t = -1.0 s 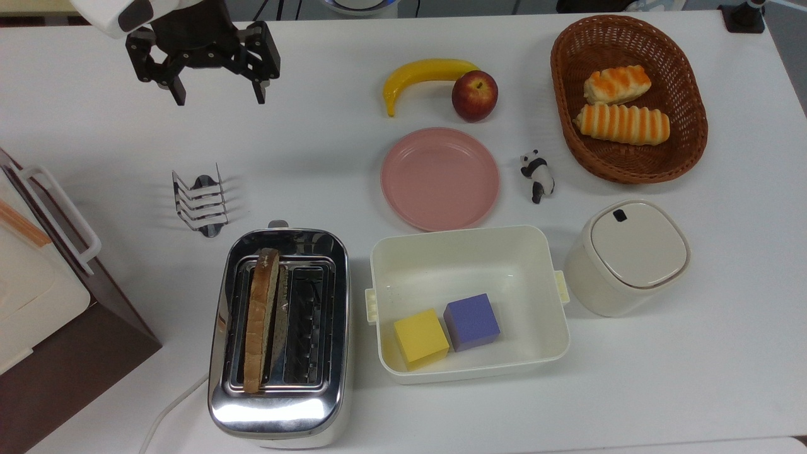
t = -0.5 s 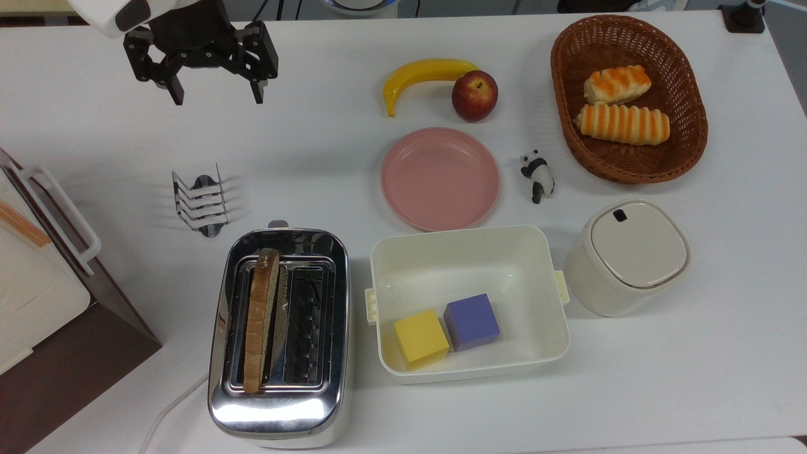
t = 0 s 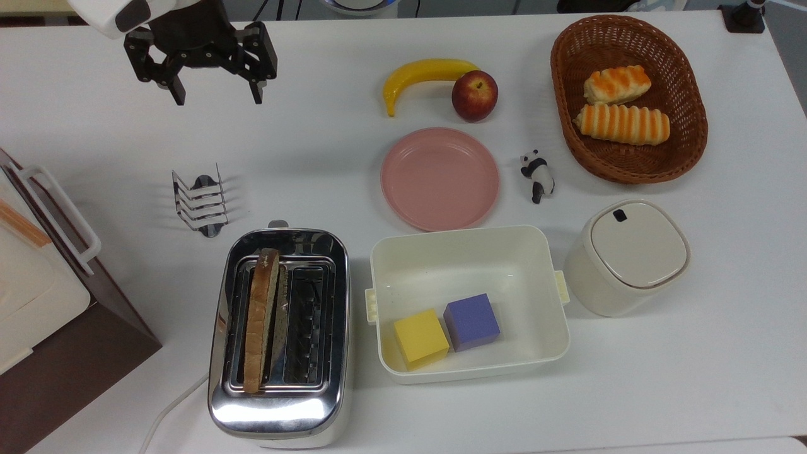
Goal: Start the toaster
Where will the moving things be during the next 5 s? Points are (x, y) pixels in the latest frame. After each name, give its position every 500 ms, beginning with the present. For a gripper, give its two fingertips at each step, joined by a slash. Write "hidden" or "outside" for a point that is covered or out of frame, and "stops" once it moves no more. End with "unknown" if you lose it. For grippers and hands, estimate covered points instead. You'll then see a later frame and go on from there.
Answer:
gripper: (186, 100)/(255, 99) (222, 108)/(232, 108) (234, 129)/(235, 129) (241, 165)/(241, 165) (250, 197)/(250, 197) (274, 217)/(275, 217) (277, 222)/(278, 222) (278, 233)/(278, 233) stops

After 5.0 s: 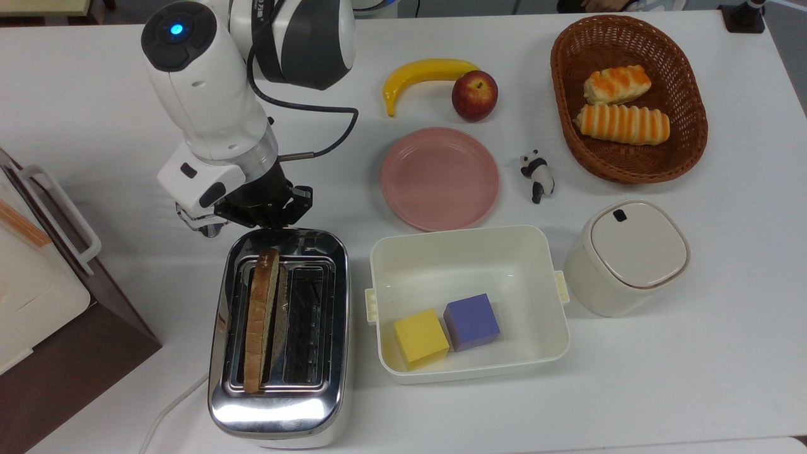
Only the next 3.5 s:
gripper: (280, 235)/(281, 235) (280, 235)/(281, 235) (283, 236)/(284, 236) (284, 238)/(285, 238) (284, 239)/(285, 239) (271, 228)/(274, 228) (218, 132)/(268, 129) (200, 112)/(271, 110)

